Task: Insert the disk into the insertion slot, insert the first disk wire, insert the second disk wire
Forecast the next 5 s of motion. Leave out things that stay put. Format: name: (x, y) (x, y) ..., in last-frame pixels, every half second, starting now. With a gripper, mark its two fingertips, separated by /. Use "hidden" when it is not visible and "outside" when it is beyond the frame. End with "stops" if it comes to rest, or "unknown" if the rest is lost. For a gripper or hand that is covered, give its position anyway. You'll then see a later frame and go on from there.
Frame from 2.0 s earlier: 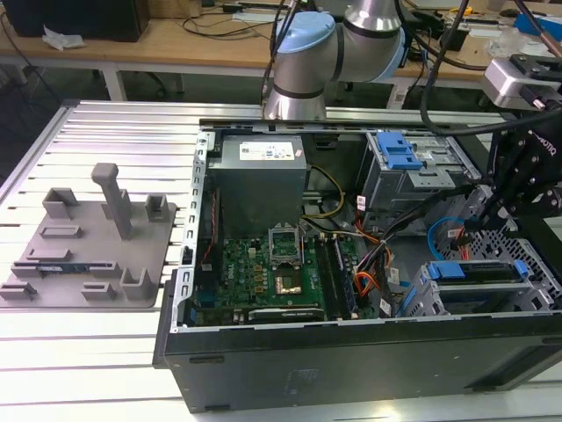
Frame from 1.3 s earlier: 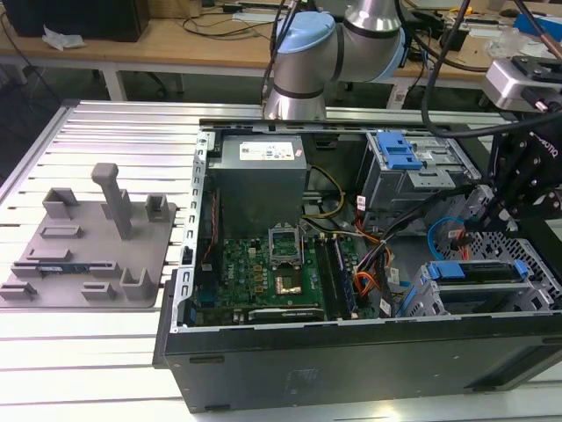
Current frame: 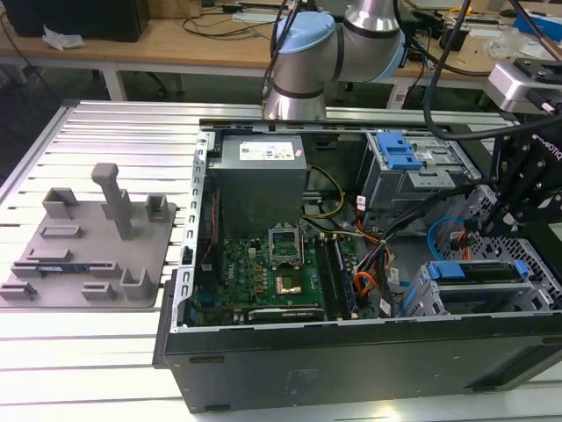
red and orange power cable with black connector: (466, 240) (471, 242) (474, 244) (476, 246) stops
gripper: (497, 227)/(499, 231) (501, 231)/(504, 236) (504, 239)/(507, 243) (506, 244)/(509, 248) (506, 247)/(509, 252) stops

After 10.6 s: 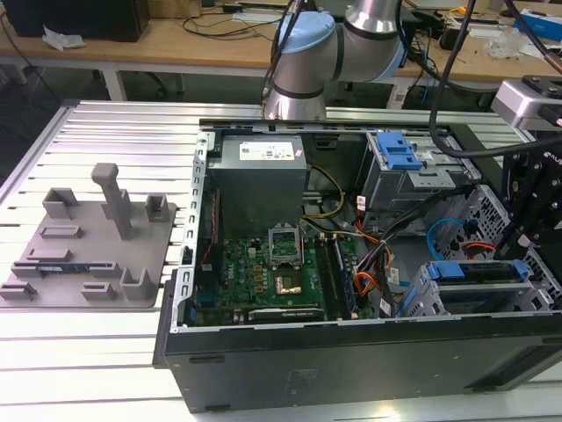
gripper: (511, 249)/(514, 254) (507, 244)/(510, 249) (507, 244)/(510, 248) (506, 245)/(509, 249) (506, 247)/(509, 252) (504, 249)/(507, 254) (503, 252)/(506, 256) stops

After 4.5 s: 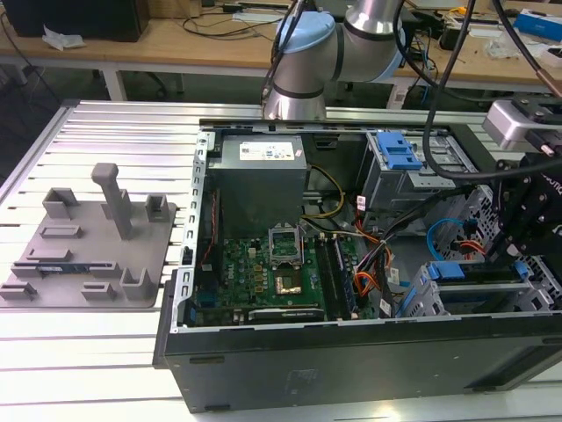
gripper: (500, 257)/(503, 262) (502, 254)/(505, 259) (504, 254)/(507, 259) (503, 254)/(506, 259) (503, 254)/(506, 259) (504, 255)/(507, 259) (503, 256)/(506, 261) (501, 259)/(504, 264) (499, 257)/(505, 267) (509, 235)/(522, 255) (520, 220)/(534, 240)

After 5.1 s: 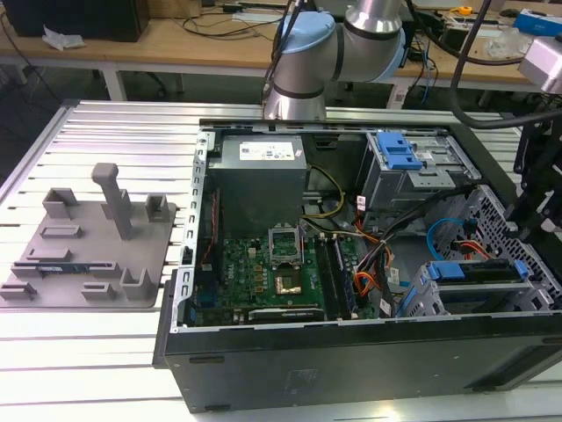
gripper: (520, 220)/(534, 240) (520, 220)/(534, 240) (520, 220)/(534, 240) (520, 220)/(534, 239) (513, 212)/(528, 228) (504, 203)/(520, 216) (482, 199)/(496, 211) (482, 203)/(497, 215) (466, 210)/(482, 222) (465, 216)/(482, 228) (466, 217)/(482, 229)

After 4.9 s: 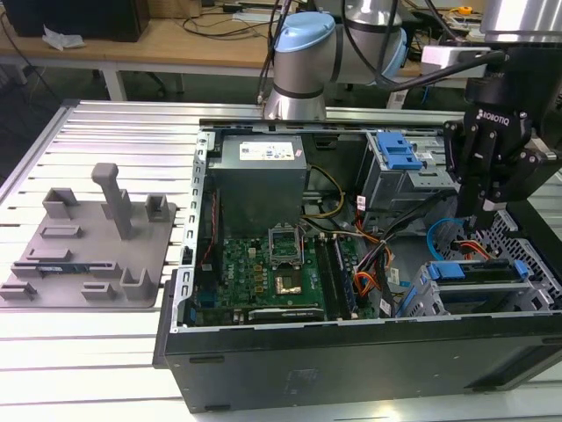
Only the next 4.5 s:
gripper: (466, 217)/(482, 229) (465, 218)/(481, 230) (465, 219)/(481, 231) (466, 220)/(482, 232) (470, 224)/(477, 230) (471, 226)/(475, 229) (471, 227)/(475, 230) (470, 225)/(473, 228) (477, 224)/(481, 227) (482, 224)/(485, 227)

